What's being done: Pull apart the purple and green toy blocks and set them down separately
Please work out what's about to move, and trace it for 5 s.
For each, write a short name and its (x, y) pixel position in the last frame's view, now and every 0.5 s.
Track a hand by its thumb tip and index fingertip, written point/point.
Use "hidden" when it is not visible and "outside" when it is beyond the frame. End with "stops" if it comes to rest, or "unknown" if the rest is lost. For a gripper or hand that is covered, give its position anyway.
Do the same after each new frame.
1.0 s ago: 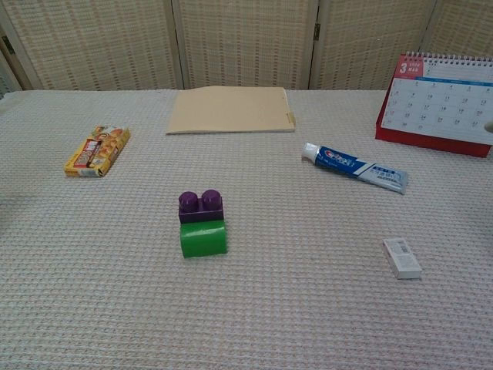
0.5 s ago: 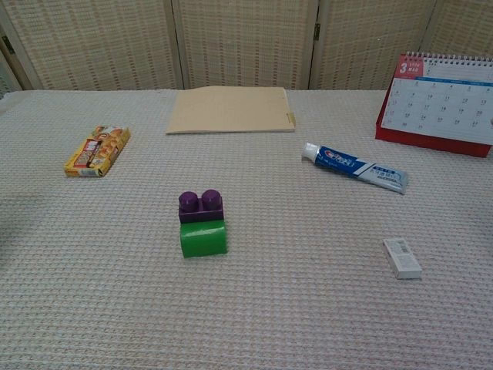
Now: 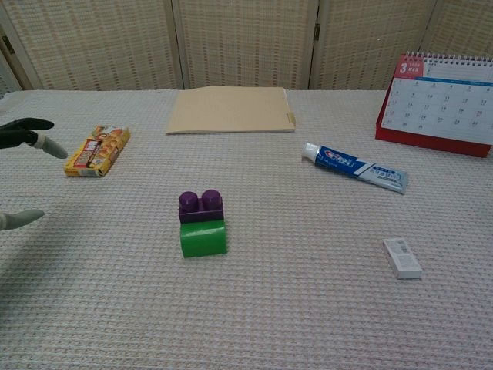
purple toy block: (201, 207) (201, 207) (201, 207) (201, 207) (198, 204) (181, 189) (174, 159) (186, 143) (198, 131) (206, 134) (216, 140)
green toy block: (203, 234) (203, 234) (203, 234) (203, 234) (200, 231) (184, 217) (179, 188) (195, 174) (209, 164) (217, 168) (224, 174)
left robot hand: (43, 213)/(66, 156) (129, 217)/(140, 175) (169, 219)/(175, 184) (190, 221)/(193, 192) (197, 219)/(195, 194) (180, 203)/(177, 178) (172, 174)/(168, 149) (185, 160)/(179, 133) (198, 148)/(189, 120) (207, 152)/(197, 124) (216, 157)/(204, 129)
right robot hand: outside outside outside outside outside outside (427, 195)/(393, 122) (356, 176)/(329, 127) (277, 183)/(257, 147) (251, 184)/(236, 151) (239, 186)/(237, 156)

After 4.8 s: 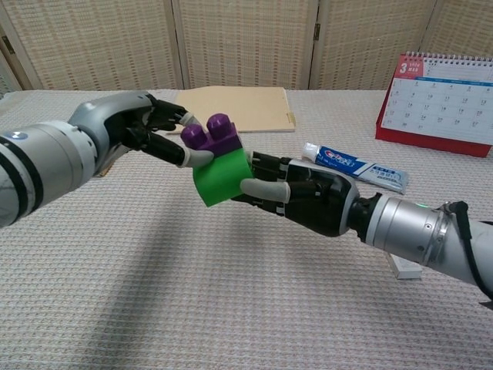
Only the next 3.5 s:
purple toy block: (212, 138) (221, 143) (198, 126) (170, 141) (160, 192) (200, 196) stops
green toy block: (222, 172) (226, 177) (250, 174) (289, 181) (347, 196) (362, 192) stops
left robot hand: (213, 156)/(202, 129) (220, 159)/(208, 129) (198, 144)/(187, 116) (168, 158)/(163, 132) (150, 200)/(155, 172) (163, 216)/(165, 150) (85, 182)/(102, 94) outside
right robot hand: (241, 185)/(236, 155) (236, 187)/(238, 157) (261, 188)/(262, 153) (301, 199)/(293, 158) (357, 216)/(335, 172) (387, 210)/(356, 150) (439, 191)/(401, 117) outside

